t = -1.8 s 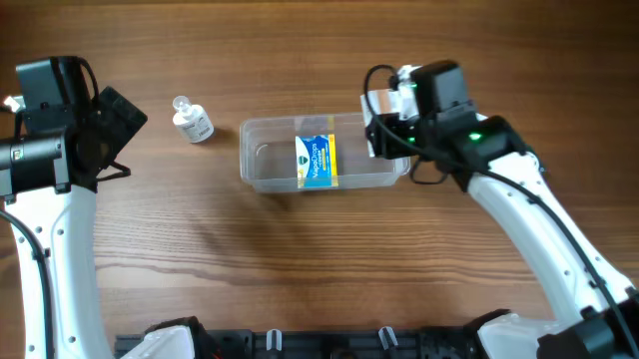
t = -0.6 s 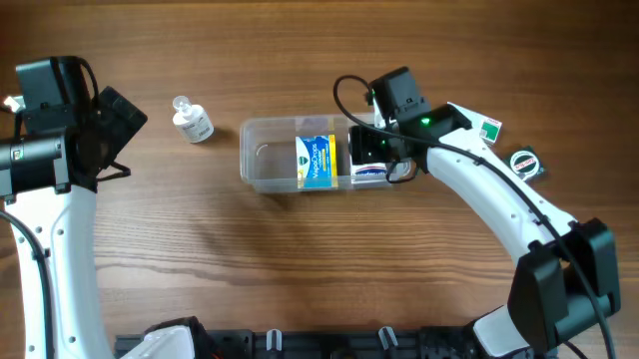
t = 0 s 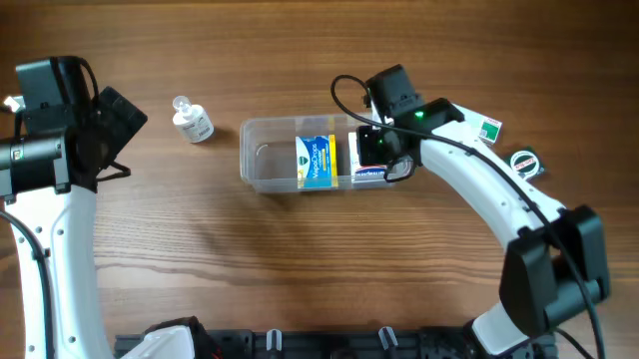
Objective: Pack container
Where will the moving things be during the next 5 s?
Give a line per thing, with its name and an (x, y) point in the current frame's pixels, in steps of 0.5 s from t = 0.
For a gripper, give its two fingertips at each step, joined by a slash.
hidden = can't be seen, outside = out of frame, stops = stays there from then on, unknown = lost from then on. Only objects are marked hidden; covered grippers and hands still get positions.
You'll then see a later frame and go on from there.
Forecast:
blue and yellow VapoDrops box: (316, 162) (316, 162) (316, 162) (316, 162) (317, 162) (318, 162) (318, 162) (318, 162) (320, 162) (326, 163) (332, 165)
right gripper: (358, 152)/(390, 150) (357, 158)/(389, 156) (354, 144)/(387, 142) (298, 152)/(319, 145) (294, 157)/(314, 150) (291, 162)/(308, 156) (287, 161)/(304, 155) (286, 160)/(303, 154) (288, 162)/(304, 156) (293, 164)/(308, 158) (298, 167)/(312, 161)

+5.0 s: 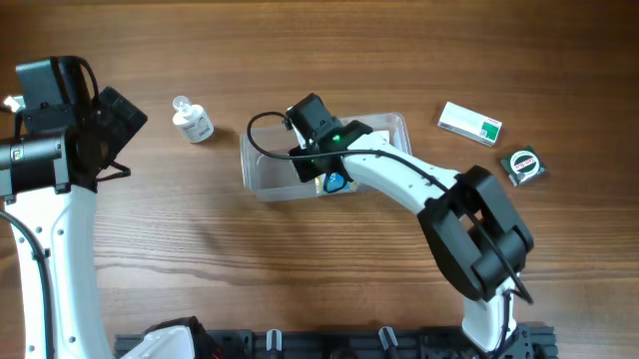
right gripper: (298, 167)/(312, 161) (384, 118)/(400, 117) (417, 130)/(432, 132) (416, 142)/(430, 144) (410, 149)/(424, 151) (443, 153)/(457, 157) (511, 146)/(533, 162) (531, 139)/(565, 171) (528, 144)/(563, 187) (525, 144)/(561, 187) (504, 151)/(537, 189)

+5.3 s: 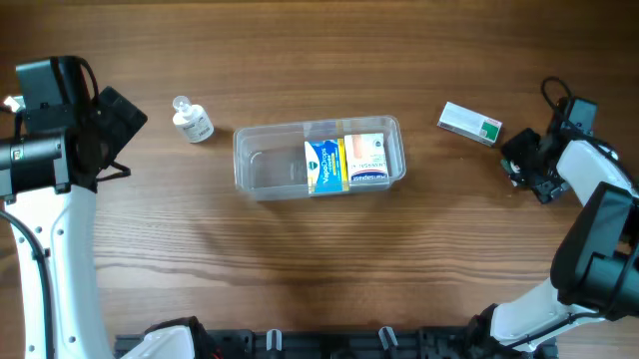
small dark green box with round logo: (521, 166) (525, 170) (437, 130) (326, 136) (296, 145) (284, 163) (286, 169) stops
right gripper: (507, 152)/(536, 185) (511, 156)/(539, 185) (422, 130)/(455, 130) (310, 147)/(344, 133) (281, 157)/(313, 143) (269, 170)/(302, 159) (272, 175)/(303, 164) (271, 177)/(304, 166) (270, 172)/(303, 161) (282, 162)/(312, 153) (310, 149)/(328, 146)

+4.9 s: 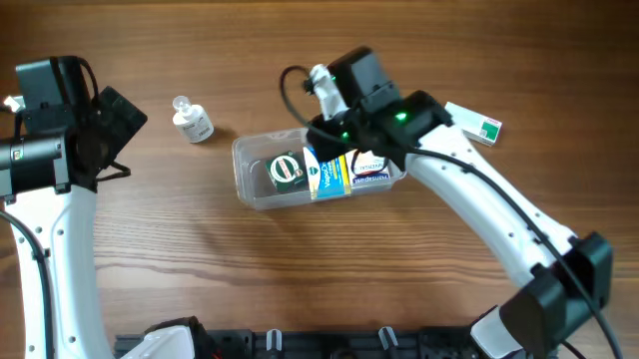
right gripper: (313, 146)/(332, 142) (296, 163)/(312, 164) (279, 179)/(293, 186) (279, 176)/(293, 181) (279, 171)/(293, 176) (275, 167)/(289, 174) (269, 169)/(284, 178) (266, 175)/(281, 184) (265, 177)/(280, 185) (295, 145)/(309, 153) (391, 94)/(415, 106)

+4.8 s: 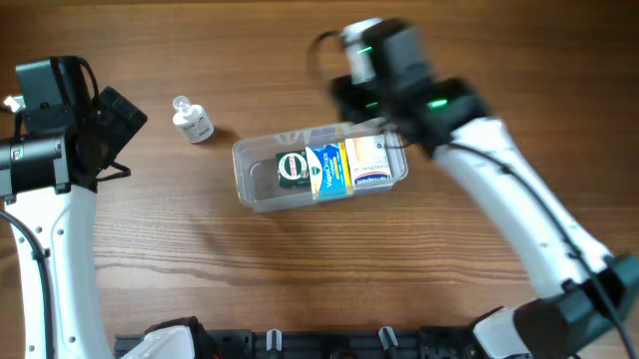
right gripper: (337, 100)/(351, 108) (470, 86)/(509, 104) (461, 95)/(502, 113) (454, 98)/(505, 123) (461, 96)/(501, 118) (476, 100)/(497, 114) (488, 112)/(501, 124) (481, 127)/(493, 137) (472, 113)/(492, 120) (455, 97)/(491, 101) (447, 113)/(486, 115)

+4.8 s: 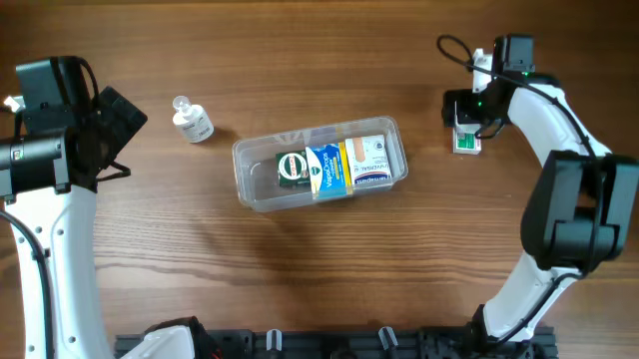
long white box with green patch: (466, 126) (467, 128) (467, 130) (434, 114) (383, 114) (356, 145) (356, 157) (355, 167) stops
right gripper: (445, 112)/(487, 114) (449, 115)/(485, 117) (453, 118)/(483, 120) (421, 109)/(448, 103) (371, 119)/(394, 101) (349, 156)/(362, 130) (354, 170)/(360, 142) (357, 181)/(356, 152) (354, 183)/(351, 152) (353, 183)/(350, 151) (367, 178)/(364, 145)

